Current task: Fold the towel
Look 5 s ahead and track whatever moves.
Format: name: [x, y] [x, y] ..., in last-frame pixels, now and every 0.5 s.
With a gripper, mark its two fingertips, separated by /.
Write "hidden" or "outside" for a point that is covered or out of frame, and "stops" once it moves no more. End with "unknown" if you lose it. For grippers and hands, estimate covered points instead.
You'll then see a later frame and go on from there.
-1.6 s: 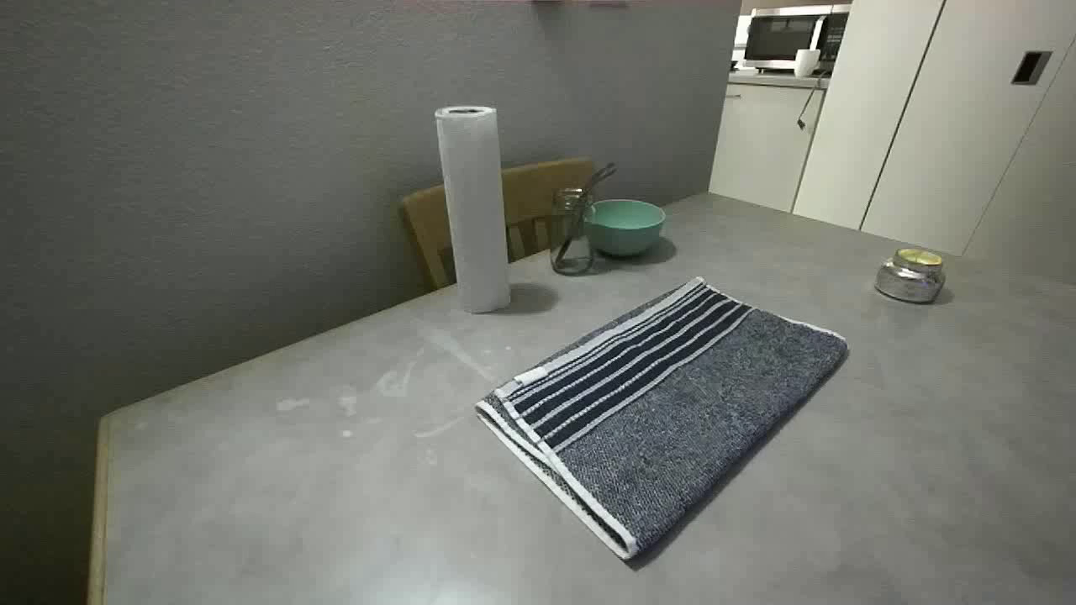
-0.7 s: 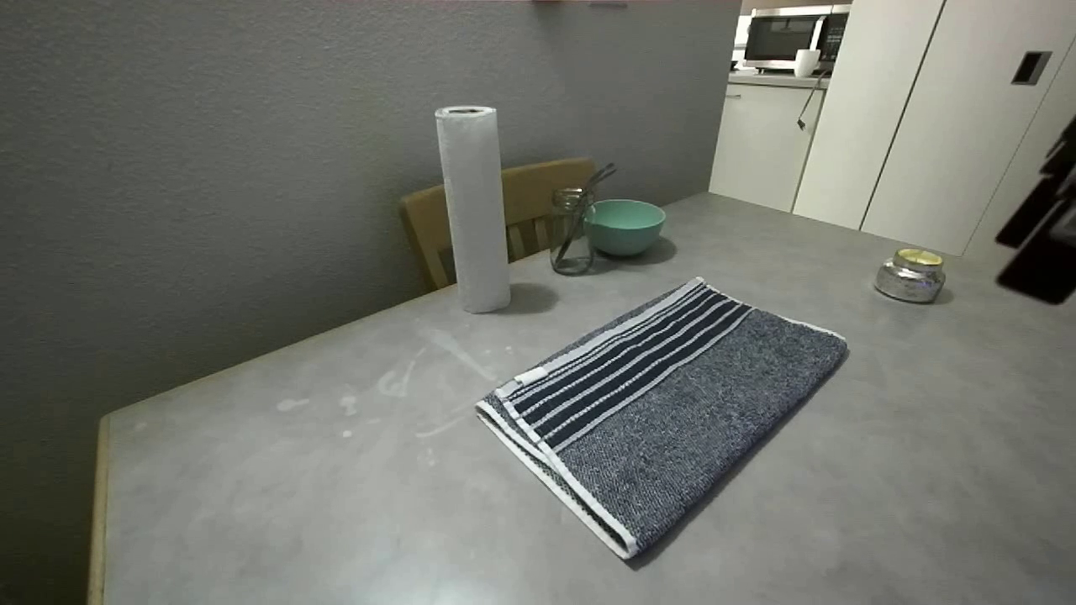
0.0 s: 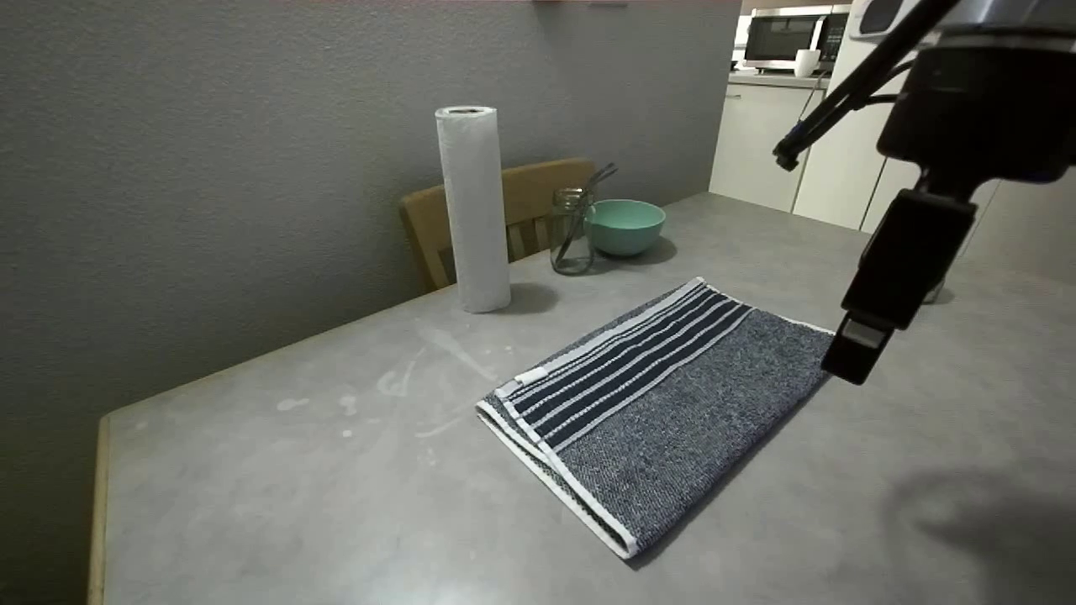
gripper: [863, 322]/[841, 368] [808, 338]/[766, 378] [680, 372]/[616, 402] [667, 367]/[602, 399] [593, 390]/[529, 425] [588, 397]/[524, 434] [587, 426]/[525, 490] [576, 417]/[520, 487] [572, 426]/[518, 494] [578, 419]/[525, 486] [595, 413]/[540, 479]

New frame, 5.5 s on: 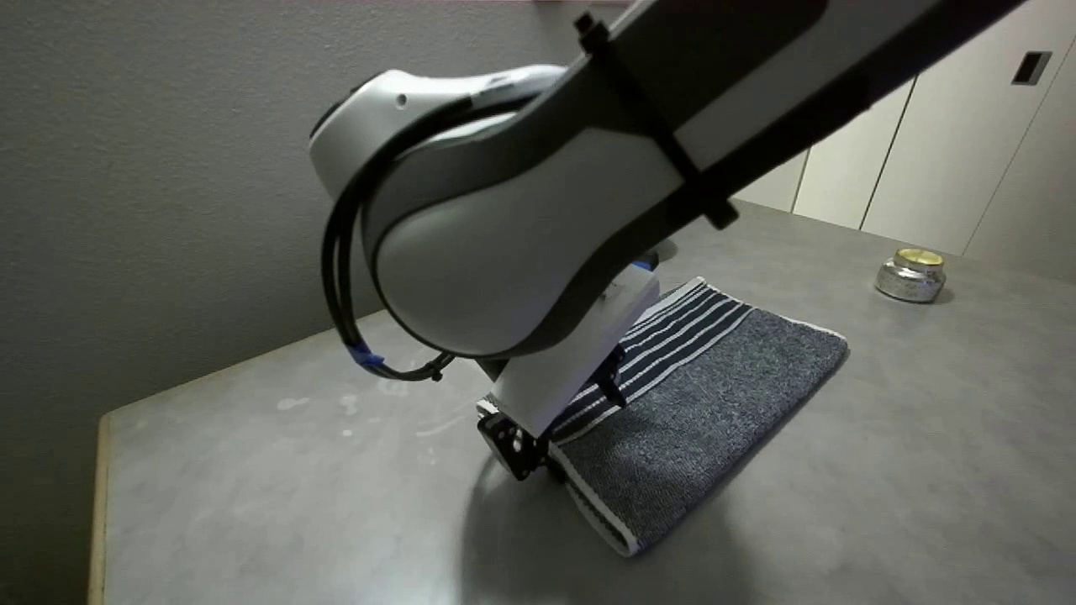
blue striped towel: [661, 403] [661, 402] [661, 401] [654, 401] [617, 406] [561, 421] [574, 412] [603, 404] [617, 397] [627, 390] [637, 383]
gripper: [613, 405]/[561, 473] [616, 401]/[568, 472] [589, 431]/[565, 470] [569, 453]/[567, 458] [506, 448]/[503, 452] [433, 464]/[430, 468] [475, 427]/[472, 431] [549, 382]/[548, 385] [599, 351]/[598, 354] [625, 346]/[623, 348] [652, 329]/[650, 332]

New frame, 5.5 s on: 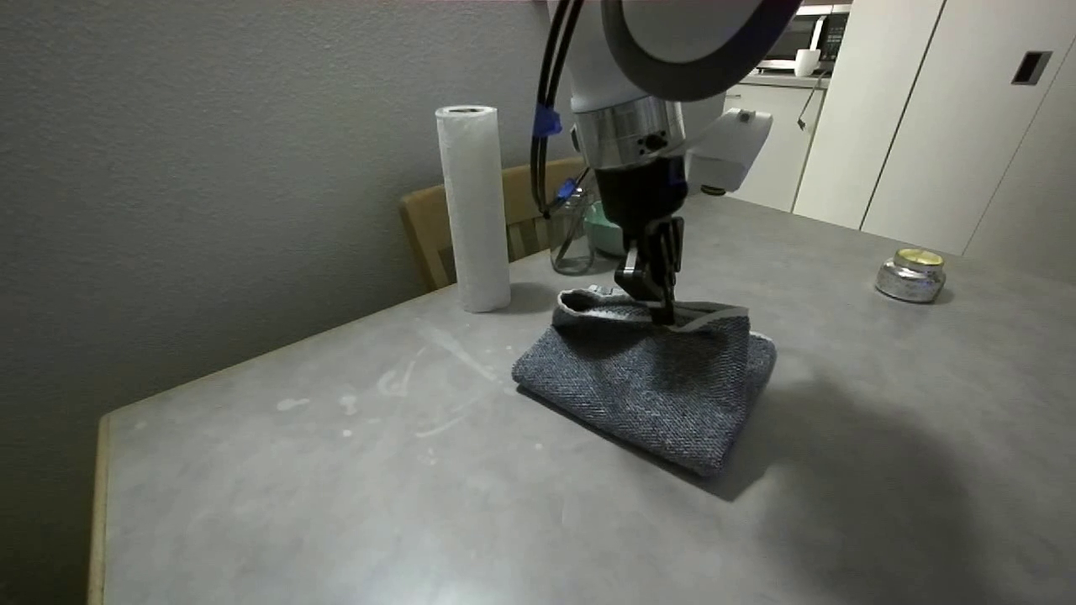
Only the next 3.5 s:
blue striped towel: [647, 376] [647, 365] [649, 344] [654, 344] [661, 347] [662, 357] stops
gripper: [664, 317]/[663, 320] [653, 296]/[652, 299] [656, 267]/[655, 270] [674, 273]/[672, 275] [690, 264]/[689, 267] [673, 297]/[665, 317] [642, 330]/[632, 368] [645, 278]/[628, 322]

